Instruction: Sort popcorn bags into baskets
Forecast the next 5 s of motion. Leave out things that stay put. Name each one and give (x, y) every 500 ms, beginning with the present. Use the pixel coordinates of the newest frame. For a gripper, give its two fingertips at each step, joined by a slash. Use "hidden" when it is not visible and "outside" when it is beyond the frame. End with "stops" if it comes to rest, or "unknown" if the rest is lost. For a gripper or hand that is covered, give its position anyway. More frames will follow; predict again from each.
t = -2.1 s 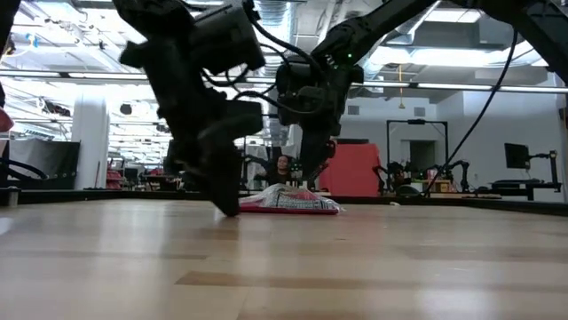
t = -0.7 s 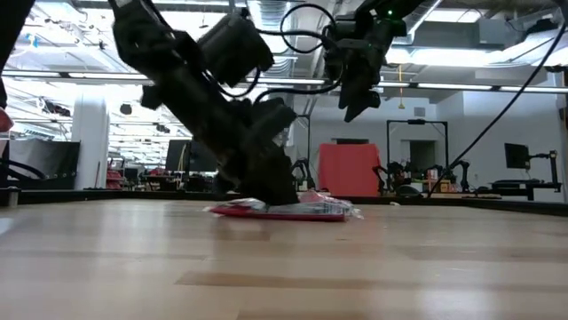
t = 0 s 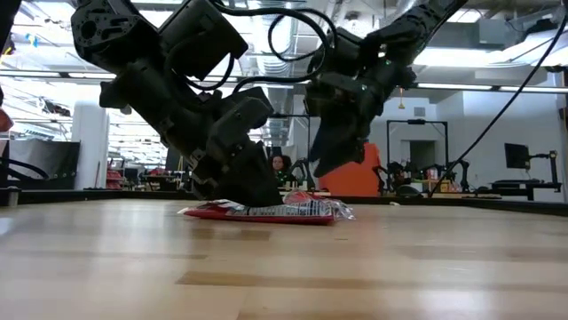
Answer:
red popcorn bag in clear wrapper: (269, 211) (269, 211) (269, 211) (275, 208) (280, 206) hidden hidden hidden hidden hidden hidden
robot's left gripper: (249, 255)/(249, 255) (251, 255)/(251, 255) (256, 250)/(256, 250) (259, 245)/(259, 245) (268, 146)/(268, 146) outside outside outside outside outside outside
robot's right gripper: (304, 158)/(311, 174) (293, 200)/(302, 220) (295, 204)/(301, 224) (305, 220)/(307, 225) (301, 198)/(301, 198) (248, 81)/(248, 81) outside outside outside outside outside

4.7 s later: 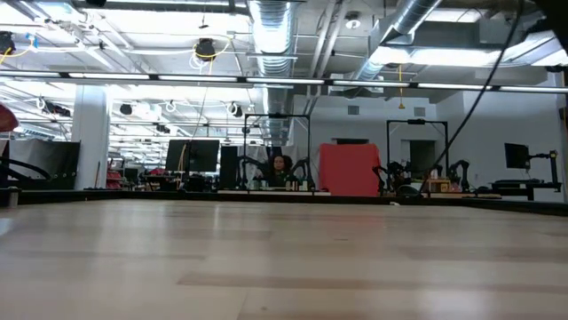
robot's left gripper: outside outside (143, 31)/(143, 31) (150, 60)/(150, 60) (155, 69)/(155, 69) (156, 90)/(156, 90) stops
robot's right gripper: outside outside outside outside outside (456, 39)/(442, 58) (443, 89)/(434, 104) stops

